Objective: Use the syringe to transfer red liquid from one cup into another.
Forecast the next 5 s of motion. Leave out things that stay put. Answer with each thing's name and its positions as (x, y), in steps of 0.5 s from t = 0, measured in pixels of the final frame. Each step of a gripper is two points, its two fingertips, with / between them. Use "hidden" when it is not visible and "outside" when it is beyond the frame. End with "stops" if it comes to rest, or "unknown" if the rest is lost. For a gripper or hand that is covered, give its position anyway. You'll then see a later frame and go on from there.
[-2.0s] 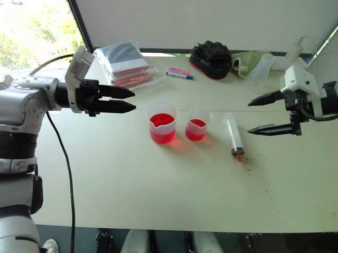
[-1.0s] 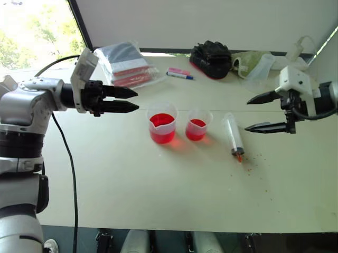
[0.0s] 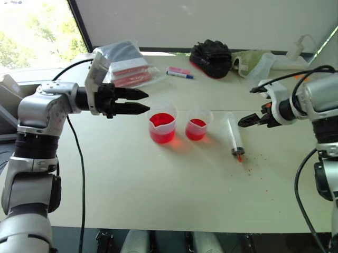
clear syringe with orange tip: (234, 137) (232, 135) (231, 134) (235, 127) (226, 90) (171, 54) (152, 74) (152, 91) (151, 97) stops
left gripper: (149, 96)/(150, 109) (145, 100)/(147, 113) (143, 100)/(147, 114) (142, 98)/(145, 112) (137, 78)/(141, 91) (125, 44)/(130, 54) (124, 35)/(130, 44) (127, 38)/(133, 47) (133, 50)/(139, 60) (139, 64)/(147, 74) (146, 70)/(154, 79)
right gripper: (245, 118)/(238, 124) (234, 122)/(227, 130) (228, 124)/(220, 133) (229, 116)/(224, 124) (224, 84)/(216, 88) (178, 50)/(159, 56) (158, 70)/(140, 77) (157, 85)/(141, 93) (155, 91)/(141, 99) stops

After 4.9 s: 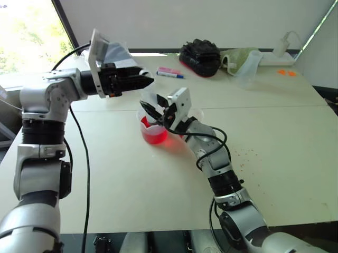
clear syringe with orange tip: (149, 99) (149, 98) (149, 98) (151, 96) (152, 96) (153, 98) (153, 97) (153, 96) (149, 98) (147, 96) (154, 85)
left gripper: (144, 69)/(154, 80) (153, 72)/(155, 75) (153, 72)/(155, 75) (156, 69)/(158, 71) (158, 68)/(160, 71) (158, 68)/(160, 70) (157, 65)/(159, 68) (157, 64)/(159, 66) (154, 55)/(158, 61) (153, 42)/(162, 53) (132, 39)/(140, 45)
right gripper: (154, 93)/(140, 101) (154, 93)/(139, 101) (154, 93)/(139, 101) (156, 91)/(141, 99) (158, 92)/(143, 99) (158, 95)/(144, 102) (158, 96)/(144, 103) (158, 96)/(144, 103) (155, 101)/(140, 109) (154, 95)/(139, 103) (161, 87)/(146, 94)

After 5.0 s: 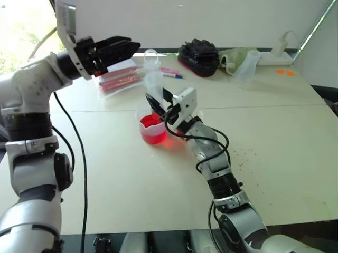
clear syringe with orange tip: (154, 85) (157, 73) (182, 55) (195, 56) (197, 72) (196, 78) (196, 79) (196, 79) (194, 81) (192, 84) (192, 85)
left gripper: (132, 39)/(140, 45) (129, 65)/(139, 73) (140, 67)/(148, 74) (158, 58)/(166, 65) (178, 41)/(187, 49) (203, 33)/(211, 42) (209, 38)/(213, 43) (211, 41)/(214, 45) (208, 48)/(209, 51) (206, 53)/(207, 57) (206, 56)/(208, 59)
right gripper: (161, 87)/(146, 94) (164, 76)/(146, 83) (186, 61)/(168, 65) (199, 62)/(180, 66) (203, 75)/(185, 79) (203, 82)/(185, 85) (203, 82)/(185, 86) (202, 82)/(184, 86) (200, 83)/(182, 87) stops

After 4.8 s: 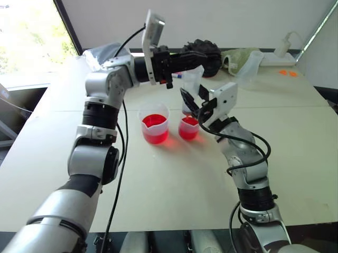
clear syringe with orange tip: (191, 85) (192, 85) (194, 86) (199, 85) (204, 82) (206, 76) (216, 71) (235, 84) (238, 123) (236, 129) (234, 134)
left gripper: (206, 55)/(208, 59) (207, 57)/(208, 60) (207, 57)/(211, 62) (206, 55)/(219, 66) (202, 55)/(215, 65) (195, 56)/(206, 63) (175, 61)/(183, 68) (162, 91)/(168, 101) (158, 106)/(165, 117) (158, 110)/(165, 122) (157, 115)/(165, 127)
right gripper: (198, 83)/(180, 88) (199, 83)/(181, 88) (201, 83)/(183, 88) (206, 81)/(188, 86) (211, 78)/(192, 83) (213, 74)/(194, 79) (223, 67)/(205, 71) (237, 79)/(224, 83) (233, 114)/(228, 118) (233, 115)/(227, 120) (236, 114)/(230, 119)

